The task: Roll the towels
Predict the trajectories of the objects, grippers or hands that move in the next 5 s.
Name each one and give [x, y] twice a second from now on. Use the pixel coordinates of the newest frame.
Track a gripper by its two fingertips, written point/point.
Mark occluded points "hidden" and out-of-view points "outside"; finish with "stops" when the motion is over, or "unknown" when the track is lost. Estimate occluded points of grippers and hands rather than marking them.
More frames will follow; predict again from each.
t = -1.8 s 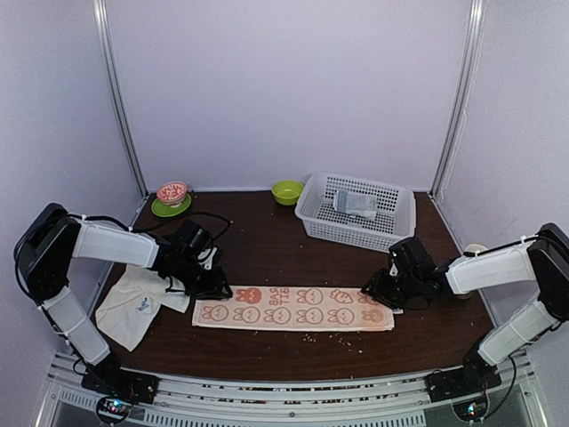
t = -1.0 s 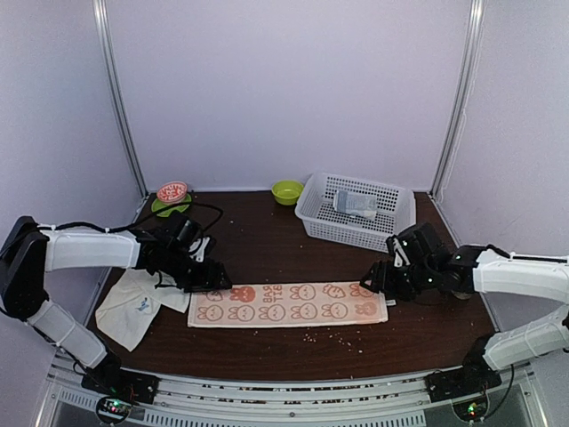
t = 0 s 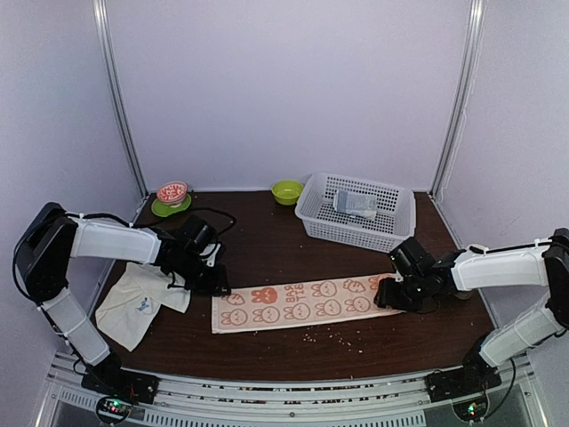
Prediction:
robot's left gripper: [221, 293]/[229, 293] [205, 290]/[225, 289] [242, 273]/[260, 273] [243, 292]/[260, 293] [243, 294]/[260, 295] [243, 298]/[259, 299] [244, 298]/[260, 299] [243, 295]/[259, 295] [240, 289]/[256, 290] [224, 295]/[240, 295] [217, 301]/[234, 301]
robot's right gripper: [375, 300]/[395, 304] [376, 299]/[398, 303] [394, 284]/[416, 290] [398, 299]/[415, 307] [392, 302]/[402, 307] [394, 306]/[395, 307] [409, 275]/[409, 275] [411, 245]/[412, 245] [355, 268]/[355, 268] [313, 277]/[314, 277] [289, 282]/[289, 282]

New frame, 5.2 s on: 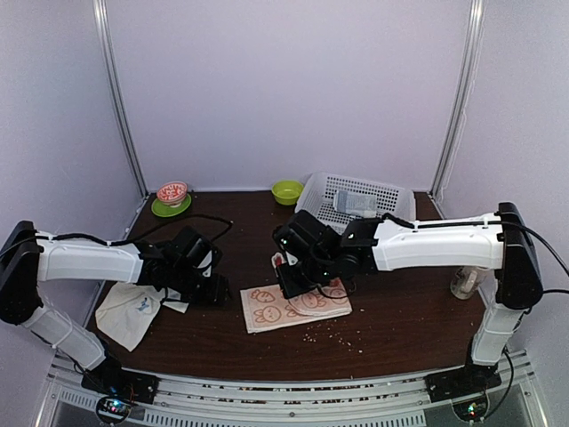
orange bunny-print towel: [298, 303] [296, 305] [292, 306] [290, 307] stops
robot's left gripper: [216, 301]/[233, 300] [216, 300]/[233, 300] [215, 300]/[232, 300] [220, 303]/[235, 302] [233, 308]/[239, 308] [238, 308]/[238, 308] [238, 308]/[238, 308] [237, 309]/[237, 309] [237, 310]/[237, 310] [226, 309]/[234, 309] [245, 283]/[254, 282]
robot's right gripper: [283, 284]/[283, 284] [275, 293]/[276, 293] [267, 298]/[267, 298] [265, 301]/[265, 301] [265, 302]/[265, 302] [261, 300]/[261, 300] [259, 307]/[259, 307] [253, 309]/[253, 309] [249, 316]/[249, 316] [244, 311]/[264, 306] [301, 282]/[317, 281]

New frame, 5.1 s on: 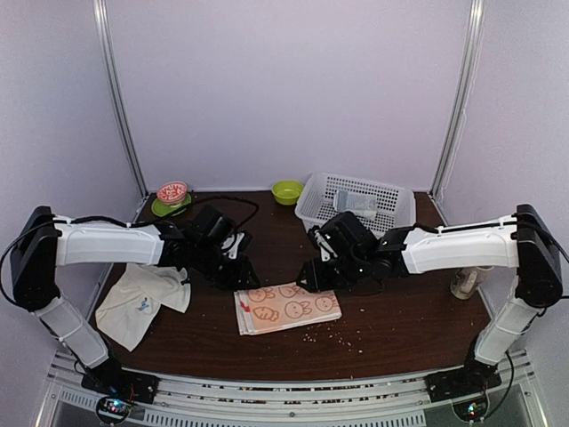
orange bunny-print towel: [287, 308] [286, 306] [283, 305] [277, 305] [275, 304] [277, 303] [280, 303] [301, 305] [330, 308] stops
robot's left gripper: [253, 287]/[259, 286] [249, 312]/[253, 312] [240, 310]/[254, 310] [249, 282]/[261, 283] [243, 302]/[247, 302] [244, 301]/[248, 301] [246, 301]/[250, 301] [266, 311]/[270, 312] [280, 305]/[292, 306] [295, 297]/[305, 298] [292, 303]/[299, 304]
robot's right gripper: [298, 282]/[314, 281] [309, 291]/[324, 293] [308, 284]/[325, 288] [303, 303]/[316, 302] [310, 317]/[322, 316] [322, 294]/[339, 297] [319, 302]/[327, 305] [351, 298]/[352, 298] [375, 299]/[375, 299] [372, 304]/[373, 304] [368, 298]/[385, 299]

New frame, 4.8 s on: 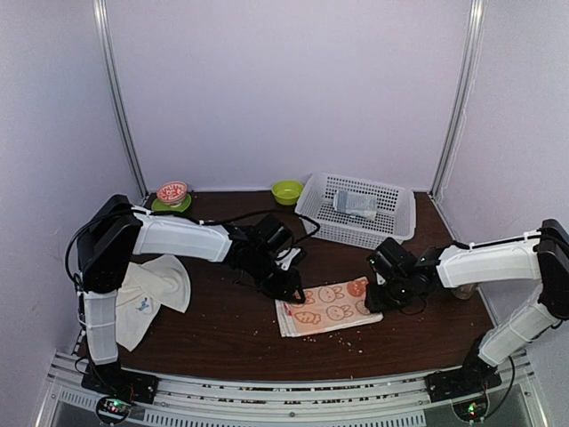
robot's left gripper: [296, 301]/[304, 302] [286, 306]/[292, 307] stops
robot's right gripper: [365, 304]/[379, 303] [367, 295]/[381, 299] [366, 297]/[366, 297] [362, 290]/[362, 290] [350, 298]/[350, 298] [365, 302]/[384, 303] [367, 310]/[380, 316] [377, 303]/[377, 303] [367, 302]/[368, 302] [355, 308]/[356, 308] [346, 317]/[347, 317]

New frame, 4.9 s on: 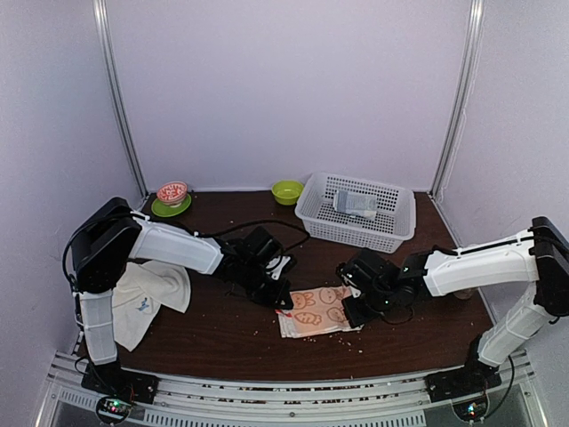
robot's left gripper: [290, 308]/[291, 309] [281, 310]/[288, 311] [283, 311]/[291, 312] [284, 320]/[288, 321] [283, 319]/[290, 320] [286, 308]/[294, 309] [317, 294]/[324, 293] [329, 298]/[335, 296] [327, 304]/[332, 303] stops
robot's right gripper: [346, 316]/[347, 316] [349, 319]/[350, 319] [350, 318]/[350, 318] [339, 320]/[339, 319] [332, 334]/[335, 332] [323, 327]/[335, 323] [318, 323]/[337, 320] [318, 323]/[336, 320] [324, 320]/[345, 315] [341, 317]/[355, 314] [338, 338]/[350, 333]

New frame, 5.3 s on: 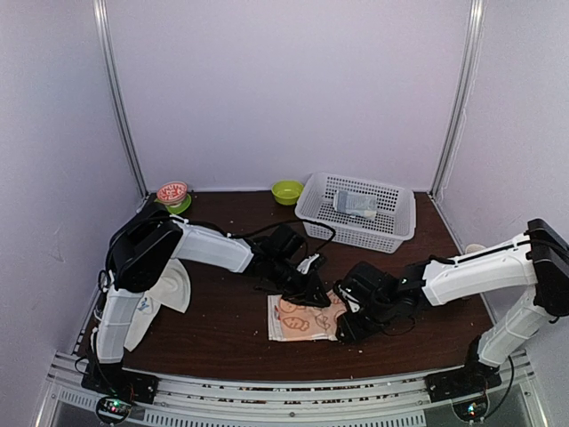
robot's left gripper: [325, 306]/[328, 305] [323, 307]/[326, 306] [322, 307]/[326, 306] [319, 307]/[324, 307] [300, 305]/[306, 305] [289, 310]/[294, 310] [290, 310]/[294, 310] [290, 310]/[294, 310] [278, 309]/[286, 310] [294, 299]/[301, 298] [304, 303]/[309, 301]
robot's right gripper: [336, 338]/[352, 331] [345, 309]/[362, 312] [340, 311]/[349, 316] [340, 315]/[340, 315] [342, 307]/[343, 307] [337, 302]/[338, 302] [325, 306]/[326, 305] [307, 313]/[312, 312] [293, 323]/[308, 320] [288, 323]/[307, 319] [288, 322]/[307, 319]

